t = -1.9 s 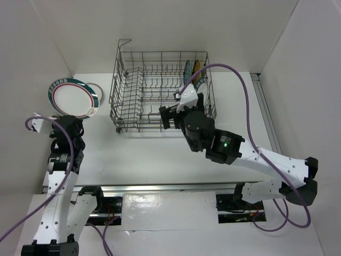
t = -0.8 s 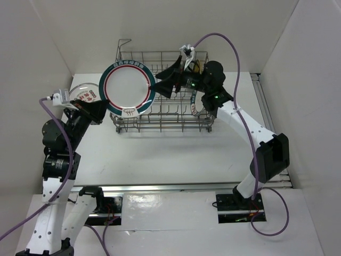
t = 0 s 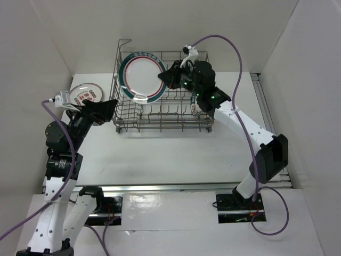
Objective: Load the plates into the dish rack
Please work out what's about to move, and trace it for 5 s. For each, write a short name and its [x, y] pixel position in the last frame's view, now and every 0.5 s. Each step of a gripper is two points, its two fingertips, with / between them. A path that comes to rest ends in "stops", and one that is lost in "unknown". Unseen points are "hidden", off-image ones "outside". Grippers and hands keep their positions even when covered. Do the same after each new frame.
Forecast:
white plate with green and red rim: [143, 78] [190, 69] hidden hidden hidden hidden [191, 98] hidden [191, 98] stops
robot's left gripper: [103, 101]/[116, 99] [108, 113]/[122, 114] [111, 119]/[125, 121] [110, 120]/[124, 121] [108, 120]/[122, 120] [101, 128]/[115, 118] [98, 142]/[106, 128] [96, 145]/[98, 130] [99, 128]/[99, 114] [95, 116]/[94, 102] [93, 108]/[92, 95]
robot's right gripper: [160, 74]/[160, 74] [202, 70]/[202, 70] [197, 85]/[198, 85] [203, 84]/[203, 84] [197, 86]/[197, 86] [190, 90]/[201, 91] [165, 71]/[188, 69] [167, 80]/[194, 77] [157, 108]/[181, 100] [151, 116]/[173, 106] [149, 118]/[171, 108]

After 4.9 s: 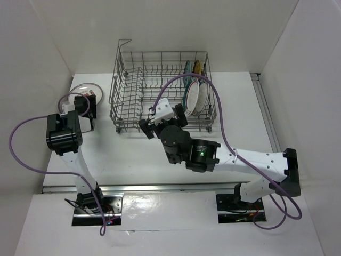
white plate with red characters: [85, 97] [85, 94] [85, 93] [87, 90] [89, 85] [87, 68] [111, 70] [130, 85] [133, 88] [146, 74] hidden
robot's left gripper: [93, 108]/[92, 95] [92, 107]/[92, 98] [94, 106]/[93, 102] [93, 103]/[92, 103] [91, 98]/[92, 97] [67, 71]/[67, 70] [92, 86]/[93, 86] [114, 103]/[114, 104] [116, 105]/[116, 106] [113, 100]/[120, 104] [111, 109]/[121, 113]
robot's right gripper: [149, 118]/[172, 108] [147, 120]/[168, 110] [145, 121]/[167, 111] [146, 122]/[167, 111] [148, 124]/[170, 113] [156, 117]/[179, 108] [158, 78]/[181, 66] [140, 75]/[160, 53] [147, 85]/[156, 71] [154, 81]/[155, 80] [191, 68]/[192, 68]

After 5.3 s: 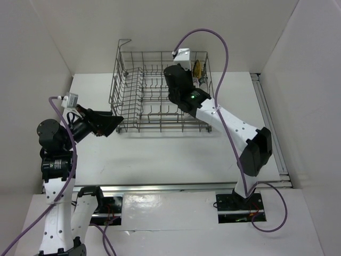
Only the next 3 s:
robot's left gripper: [112, 112]/[122, 116] [113, 116]/[124, 120] [113, 117]/[124, 119] [113, 117]/[123, 119] [112, 120]/[123, 121] [106, 125]/[120, 124] [101, 125]/[117, 125]
robot's right gripper: [188, 74]/[190, 74] [192, 80]/[193, 80] [188, 88]/[190, 88] [187, 94]/[188, 94] [172, 97]/[191, 96] [187, 94]/[212, 93] [223, 116]/[248, 116]

